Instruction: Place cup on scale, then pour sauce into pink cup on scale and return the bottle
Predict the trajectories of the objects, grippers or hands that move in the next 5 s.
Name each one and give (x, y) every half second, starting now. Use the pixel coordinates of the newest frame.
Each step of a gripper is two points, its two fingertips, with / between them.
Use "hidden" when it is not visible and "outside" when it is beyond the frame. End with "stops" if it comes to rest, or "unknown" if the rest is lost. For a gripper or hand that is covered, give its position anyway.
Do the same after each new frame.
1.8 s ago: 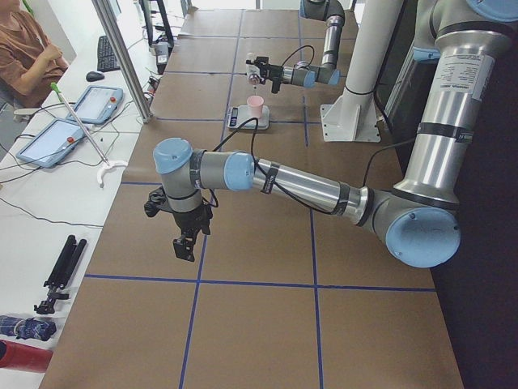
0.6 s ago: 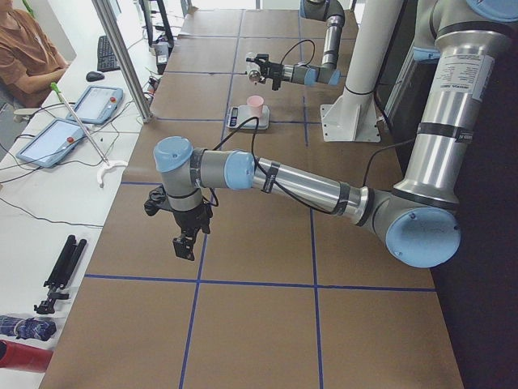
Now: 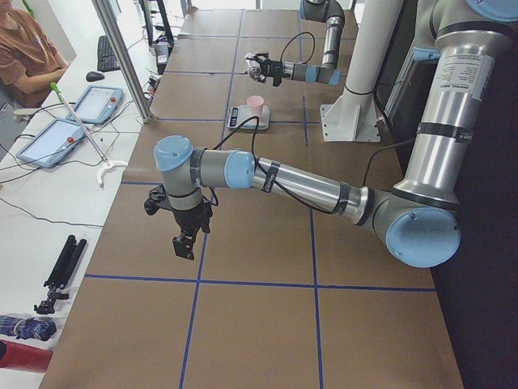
clear glass sauce bottle: (253, 66) (253, 62) (253, 56) (254, 51) (251, 49) (247, 47) (243, 45) (236, 40) (232, 36) (232, 32) (233, 29)
robot's right gripper: (246, 74)/(247, 61) (246, 72)/(246, 58) (246, 66)/(247, 52) (247, 63)/(247, 50) (246, 63)/(247, 49) (243, 60)/(244, 46) (235, 56)/(235, 42) (228, 51)/(227, 36) (226, 48)/(224, 34) (226, 47)/(223, 34) (229, 42)/(225, 30)

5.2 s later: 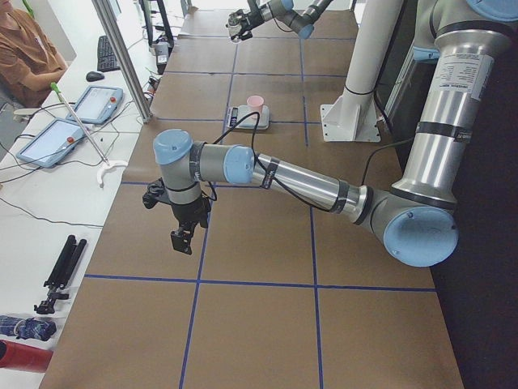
clear glass sauce bottle: (235, 28) (237, 29) (239, 31) (242, 32) (245, 40) (247, 48) (249, 54) stops
robot's right gripper: (232, 41)/(227, 30) (236, 40)/(233, 31) (237, 39)/(236, 33) (237, 41)/(237, 35) (242, 49)/(243, 43) (245, 56)/(245, 50) (245, 63)/(245, 56) stops

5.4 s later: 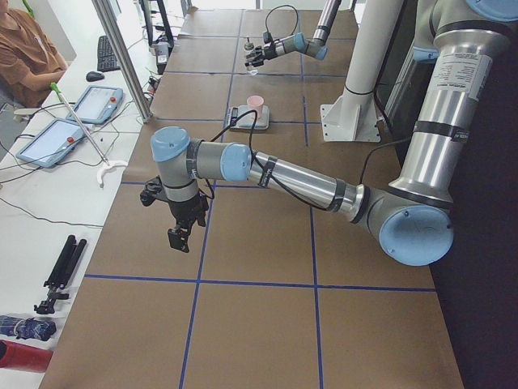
robot's right gripper: (246, 67)/(246, 60) (246, 67)/(246, 60) (247, 68)/(246, 59) (247, 68)/(247, 58) (248, 68)/(248, 58) (250, 69)/(250, 59) (253, 67)/(252, 58) (258, 67)/(257, 57) (267, 66)/(265, 57) (272, 59)/(269, 51) (272, 49)/(269, 42)

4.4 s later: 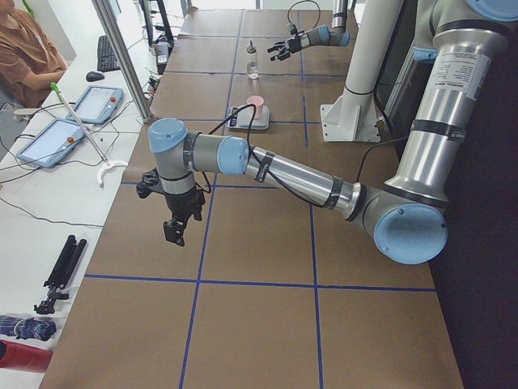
robot's left gripper: (181, 244)/(198, 221) (181, 244)/(198, 221) (181, 244)/(198, 221) (181, 244)/(198, 221) (181, 243)/(198, 221) (180, 242)/(197, 220) (183, 246)/(199, 223) (187, 253)/(205, 229) (194, 263)/(212, 239) (205, 283)/(221, 256) (208, 287)/(223, 260)
robot's right gripper: (271, 62)/(268, 54) (272, 52)/(269, 45) (272, 44)/(268, 37) (265, 39)/(262, 29) (252, 29)/(250, 19) (241, 14)/(238, 4) (241, 7)/outside (251, 8)/(250, 1) (258, 8)/outside (260, 9)/(259, 2) (262, 11)/(263, 6)

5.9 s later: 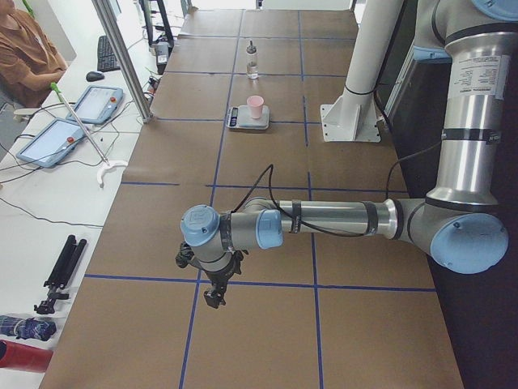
robot's left gripper: (223, 302)/(238, 274) (223, 297)/(238, 269) (220, 295)/(235, 268) (223, 298)/(236, 269) (224, 299)/(236, 270) (225, 300)/(235, 270) (225, 299)/(235, 270) (218, 296)/(229, 267) (207, 286)/(221, 258) stops

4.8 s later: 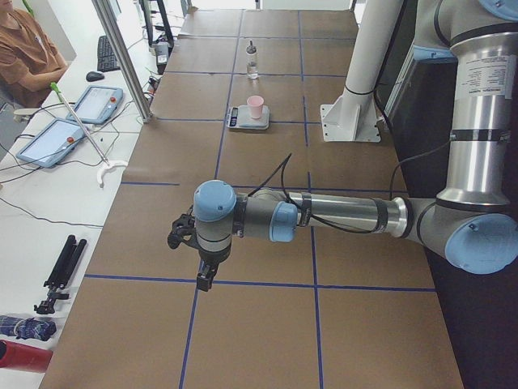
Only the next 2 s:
robot's left gripper: (208, 286)/(221, 257) (211, 288)/(224, 260) (216, 286)/(225, 256) (220, 285)/(226, 255) (220, 285)/(226, 255)

